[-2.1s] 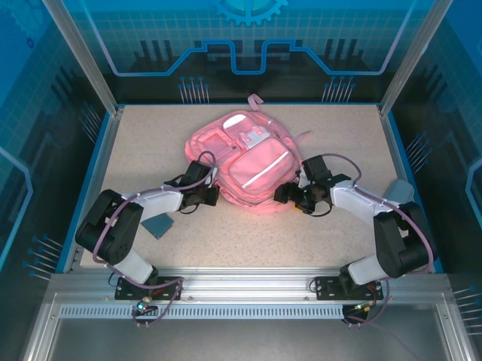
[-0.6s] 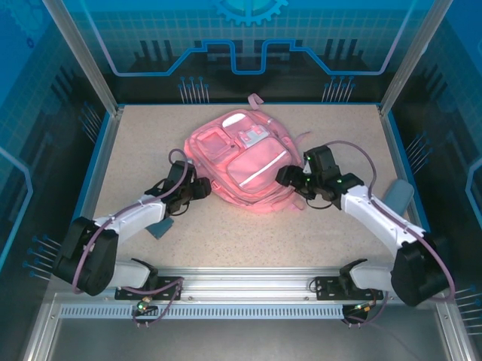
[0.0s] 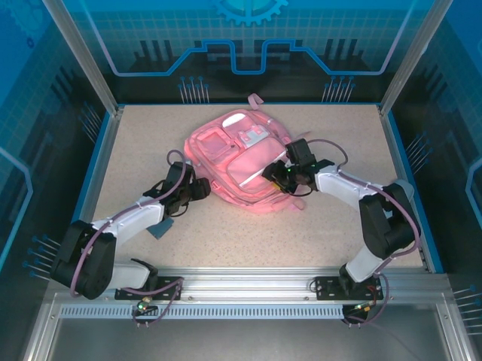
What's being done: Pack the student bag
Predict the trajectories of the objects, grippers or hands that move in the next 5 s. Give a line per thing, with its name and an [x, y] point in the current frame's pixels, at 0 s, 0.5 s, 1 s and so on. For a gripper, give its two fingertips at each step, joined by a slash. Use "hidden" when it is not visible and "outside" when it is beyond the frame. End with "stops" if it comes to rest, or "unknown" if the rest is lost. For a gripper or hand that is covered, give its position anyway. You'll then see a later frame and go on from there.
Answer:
pink backpack: [242, 160] [247, 160] [253, 160] [254, 161] [254, 161] [254, 162] [248, 159] [244, 158] stops
robot's left gripper: [191, 188]/[205, 185] [196, 190]/[211, 188] [209, 188]/[219, 189] [215, 191]/[222, 192] [222, 188]/[225, 188] [221, 191]/[222, 191] [234, 199]/[235, 199] [260, 203]/[260, 203] [241, 200]/[256, 203] [207, 197]/[229, 190] [204, 199]/[224, 190]
robot's right gripper: [264, 177]/[273, 184] [266, 156]/[267, 156] [265, 146]/[266, 146] [265, 146]/[265, 146] [267, 145]/[267, 145] [267, 148]/[267, 148] [263, 151]/[264, 151] [262, 156]/[263, 157] [275, 169]/[289, 174] [266, 213]/[284, 209] [252, 217]/[265, 213]

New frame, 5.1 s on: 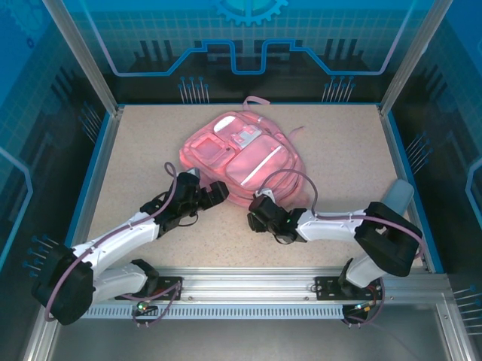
pink backpack: [241, 160] [241, 160] [241, 159] [235, 156] [235, 156] [234, 157] [227, 155] [219, 154] [217, 155] [221, 156] [221, 156]
robot's left gripper: [204, 199]/[224, 189] [204, 200]/[223, 189] [210, 206]/[225, 193] [217, 208]/[223, 199] [221, 200]/[223, 196] [215, 196]/[216, 196] [192, 202]/[200, 190] [186, 207]/[193, 192] [192, 202]/[196, 192] [196, 197]/[197, 196] [189, 202]/[193, 196]
robot's right gripper: [253, 216]/[264, 214] [253, 214]/[260, 212] [254, 211]/[255, 211] [234, 209]/[234, 209] [233, 210]/[234, 210] [262, 205]/[263, 205] [255, 199]/[256, 199] [208, 203]/[209, 203] [209, 209]/[209, 209] [237, 205]/[237, 205] [259, 193]/[260, 193]

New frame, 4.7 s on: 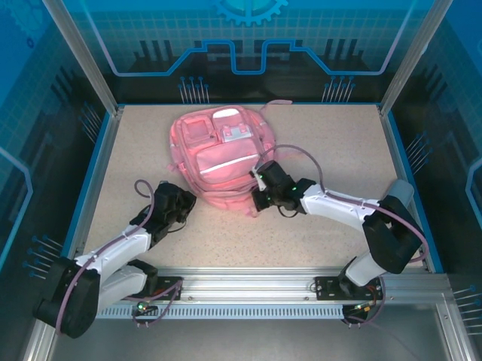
pink backpack: [224, 156] [220, 156] [217, 158] [217, 159] [216, 161] [215, 164] [215, 165] [215, 165] [215, 165] [215, 172] [215, 180]
robot's left gripper: [193, 197]/[193, 197] [191, 205]/[198, 193] [200, 202]/[203, 195] [200, 199]/[201, 199] [198, 198]/[198, 197] [194, 204]/[195, 203] [190, 202]/[204, 191] [208, 180]/[231, 183] [224, 173]/[241, 184] [226, 178]/[229, 181] [219, 187]/[222, 189]
robot's right gripper: [256, 195]/[256, 195] [239, 199]/[240, 199] [221, 209]/[221, 209] [235, 205]/[235, 205] [261, 188]/[261, 188] [272, 170]/[272, 169] [267, 167]/[283, 163] [274, 172]/[295, 170] [285, 173]/[306, 174] [280, 170]/[300, 172] [246, 161]/[258, 161]

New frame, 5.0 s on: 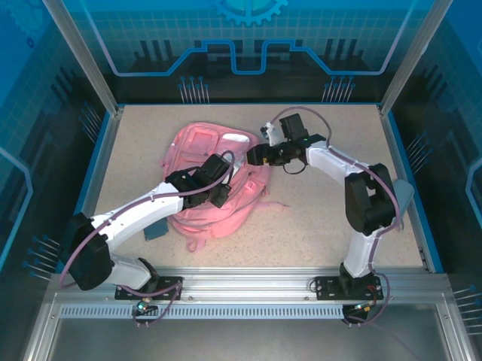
pink backpack: [215, 180] [215, 180] [215, 180] [215, 180] [215, 180] [216, 179] [219, 177] [222, 176] [228, 173] [236, 169] [240, 167]
robot's left gripper: [219, 187]/[222, 189] [221, 188]/[223, 189] [221, 187]/[223, 189] [222, 187]/[224, 188] [222, 188]/[225, 190] [222, 188]/[224, 189] [225, 185]/[227, 187] [227, 185]/[229, 187] [231, 179]/[239, 183] [228, 172]/[244, 181] [236, 179]/[246, 187]
robot's right gripper: [246, 160]/[258, 161] [243, 174]/[255, 175] [247, 179]/[255, 180] [251, 179]/[257, 179] [250, 181]/[253, 179] [249, 181]/[251, 180] [258, 174]/[258, 174] [255, 185]/[256, 184] [255, 190]/[255, 190] [282, 164]/[282, 164] [282, 162]/[282, 162]

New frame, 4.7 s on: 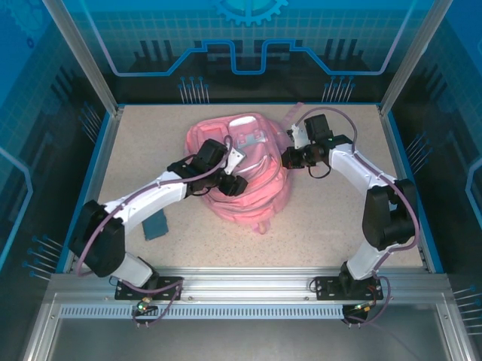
pink backpack: [240, 167] [240, 167] [241, 168] [243, 170] [246, 170] [254, 169] [259, 168] [260, 167] [257, 166] [249, 164] [241, 163]
robot's left gripper: [231, 175]/[244, 184] [241, 180]/[245, 184] [240, 185]/[241, 185] [234, 187]/[235, 188] [237, 185]/[238, 186] [236, 182]/[237, 183] [230, 177]/[238, 179] [221, 166]/[239, 168] [231, 180]/[247, 180] [236, 194]/[249, 193] [236, 197]/[246, 197]
robot's right gripper: [282, 162]/[282, 162] [282, 162]/[282, 162] [278, 174]/[278, 174] [267, 184]/[268, 184] [276, 184]/[277, 184] [277, 193]/[277, 193] [264, 200]/[273, 196] [283, 177]/[299, 183] [284, 173]/[292, 178] [266, 173]/[268, 175] [261, 172]/[263, 173]

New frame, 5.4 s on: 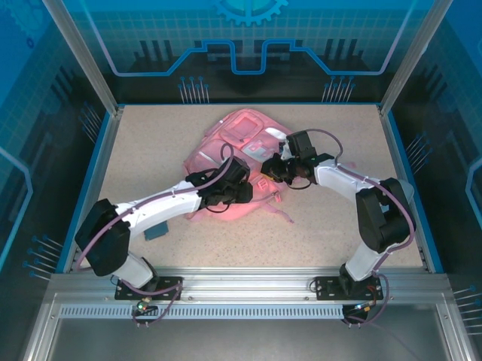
robot's left gripper: [241, 193]/[248, 193] [243, 194]/[248, 194] [243, 191]/[243, 191] [236, 188]/[237, 188] [234, 188]/[234, 188] [231, 190]/[231, 190] [231, 190]/[231, 191] [240, 192]/[240, 192] [247, 195]/[248, 195] [245, 198]/[245, 198] [246, 202]/[248, 203]

